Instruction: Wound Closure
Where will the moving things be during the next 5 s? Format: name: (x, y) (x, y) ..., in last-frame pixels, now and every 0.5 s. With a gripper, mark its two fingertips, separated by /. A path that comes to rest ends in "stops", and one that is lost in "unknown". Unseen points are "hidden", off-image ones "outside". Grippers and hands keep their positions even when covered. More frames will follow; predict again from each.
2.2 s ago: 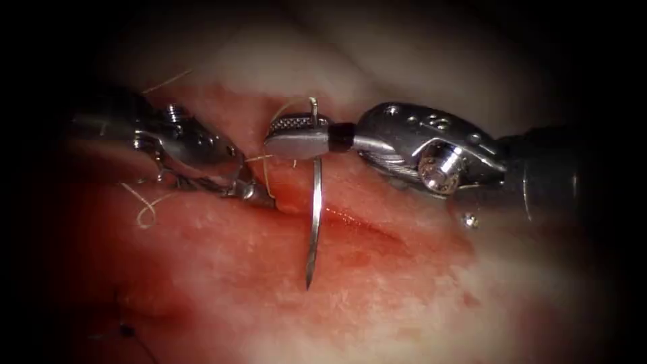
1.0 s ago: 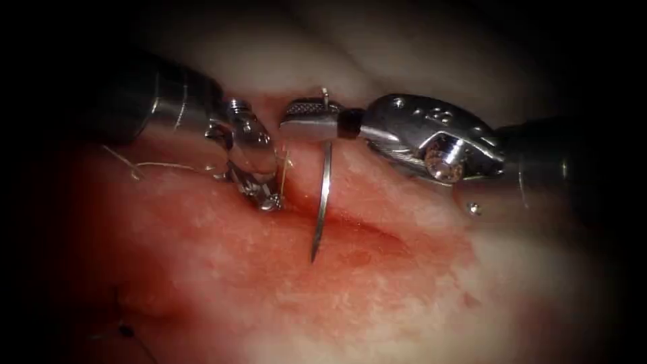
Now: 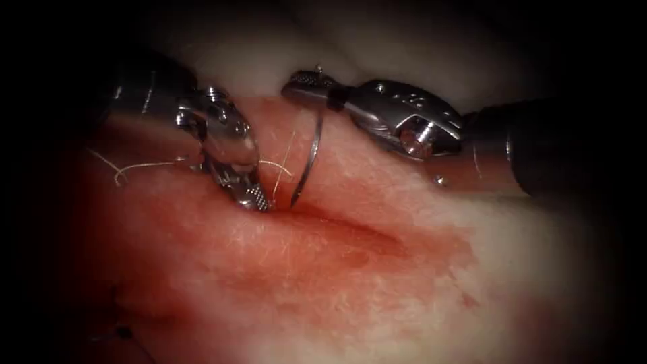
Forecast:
curved suture needle: (315, 140) (294, 148) (291, 159) (292, 157) (288, 156) (287, 155) (288, 156) (280, 160) (274, 166) (268, 172) (259, 181)
left gripper: (269, 209)/(258, 212) (263, 208)/(253, 215) (249, 214)/(239, 238) (246, 259)/(234, 292) (247, 272)/(235, 306) (243, 278)/(231, 311) (246, 278)/(235, 312) (243, 280)/(233, 313) (233, 281)/(220, 314) (229, 282)/(217, 316) (227, 284)/(217, 318)
right gripper: (289, 79)/(282, 92) (267, 87)/(259, 100) (262, 104)/(255, 117) (262, 101)/(255, 115) (259, 98)/(252, 111) (260, 95)/(252, 109) (260, 96)/(253, 110) (251, 101)/(245, 114) (243, 111)/(237, 125) (236, 120)/(230, 134) (225, 131)/(219, 144)

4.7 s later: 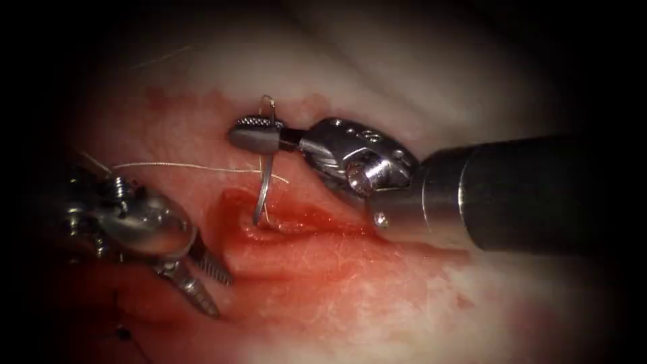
curved suture needle: (266, 174) (255, 186) (245, 202) (242, 211) (267, 193) (273, 190) (270, 208) (266, 222) (254, 219) (242, 215) (194, 221)
thin suture thread: (192, 166) (190, 168) (190, 164) (190, 159) (193, 154) (202, 158) (199, 161) (198, 161) (203, 153) (207, 145) (197, 140)
left gripper: (229, 283)/(218, 316) (225, 285)/(215, 318) (225, 282)/(215, 317) (225, 276)/(214, 314) (235, 251)/(217, 300) (258, 217)/(244, 273) (270, 233)/(261, 268) (278, 245)/(272, 262) (265, 239)/(261, 252) (253, 233)/(250, 242) (209, 233)/(205, 243)
right gripper: (234, 122)/(228, 136) (219, 138)/(213, 150) (208, 162)/(204, 171) (216, 172)/(211, 184) (288, 135)/(276, 171) (309, 141)/(295, 176) (308, 161)/(300, 182) (304, 181)/(301, 191) (290, 205)/(287, 214) (276, 230)/(274, 236) (288, 226)/(285, 238)

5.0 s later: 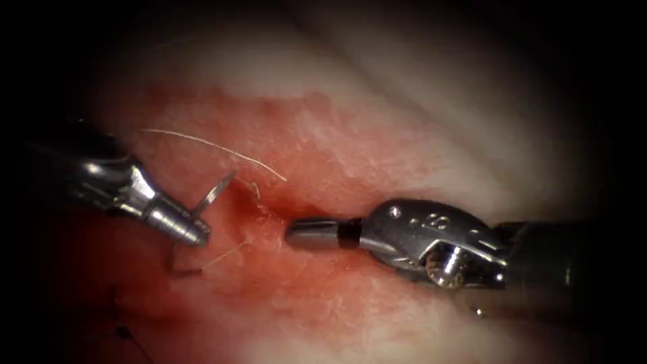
curved suture needle: (194, 221) (174, 226) (131, 164) (147, 76) (157, 10) (144, 35) (132, 60) (119, 85) (109, 105) hidden hidden
thin suture thread: (197, 140) (192, 135) (197, 104) (238, 102) (270, 101) (267, 105) (260, 136) (253, 167) (246, 193) (240, 200) (235, 204)
left gripper: (209, 233)/(205, 243) (190, 241)/(185, 254) (143, 167)/(133, 200) outside outside outside outside outside (79, 125)/(71, 145) outside outside
right gripper: (288, 226)/(285, 238) (254, 234)/(251, 245) (255, 232)/(252, 243) (261, 223)/(255, 244) (263, 214)/(255, 244) (248, 211)/(239, 242) (222, 236)/(215, 258) (196, 261)/(191, 275) (190, 269)/(185, 283) (266, 207)/(254, 256) (273, 207)/(267, 231)

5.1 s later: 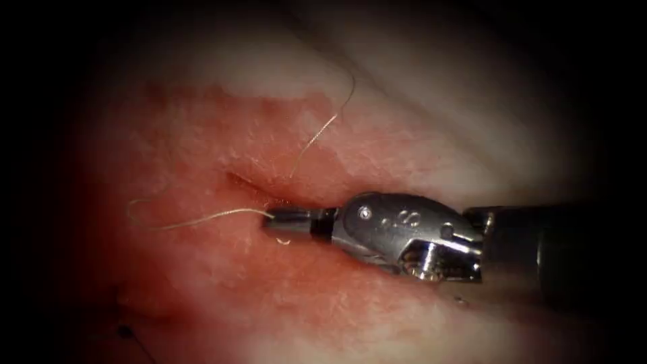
thin suture thread: (235, 204) (227, 222) (233, 243) (231, 243) (230, 242) (227, 241) stops
right gripper: (265, 215)/(263, 226) (192, 355)/(190, 362) outside (283, 288)/(283, 349) (274, 215)/(272, 288) outside outside outside (294, 210)/(290, 286) (276, 228)/(273, 267) (240, 291)/(239, 305)

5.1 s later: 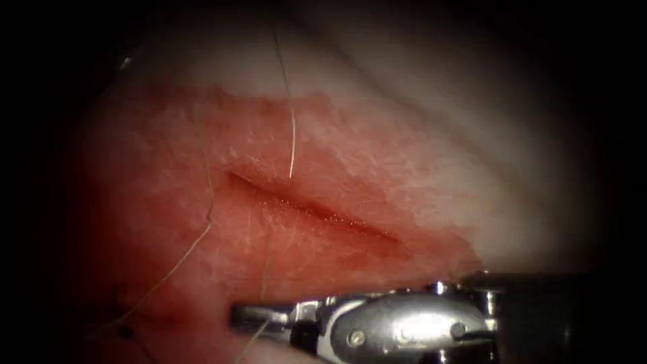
right gripper: (233, 307)/(231, 323) outside (320, 334)/(321, 363) (269, 231)/(268, 304) outside outside outside (300, 237)/(298, 320) (256, 215)/(253, 280) (243, 260)/(242, 272) outside

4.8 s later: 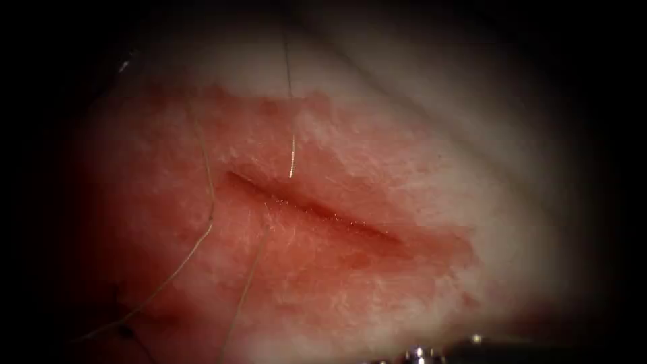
curved suture needle: (107, 81) (107, 81) (107, 88) (107, 95) stops
right gripper: outside outside outside (284, 227)/(283, 306) (244, 238)/(243, 251) (214, 306)/(213, 322) outside outside (271, 303)/(271, 363) (264, 230)/(263, 298) (239, 267)/(238, 301)

